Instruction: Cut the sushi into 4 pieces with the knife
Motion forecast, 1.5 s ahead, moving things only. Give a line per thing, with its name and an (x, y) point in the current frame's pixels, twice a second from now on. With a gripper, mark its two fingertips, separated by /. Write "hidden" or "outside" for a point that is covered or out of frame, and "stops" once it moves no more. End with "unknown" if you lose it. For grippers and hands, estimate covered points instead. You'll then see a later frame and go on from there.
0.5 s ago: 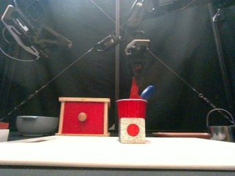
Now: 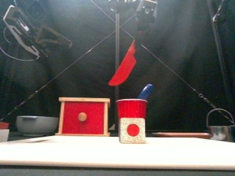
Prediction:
red plastic knife: (127, 61) (127, 47) (126, 52) (122, 58)
robot's left gripper: (63, 49)/(63, 49) (66, 46)/(63, 41) (74, 53)/(67, 40) (86, 69)/(84, 60)
robot's right gripper: (136, 42)/(136, 42) (143, 36)/(143, 37) (144, 48)/(144, 49) (142, 52)/(142, 53)

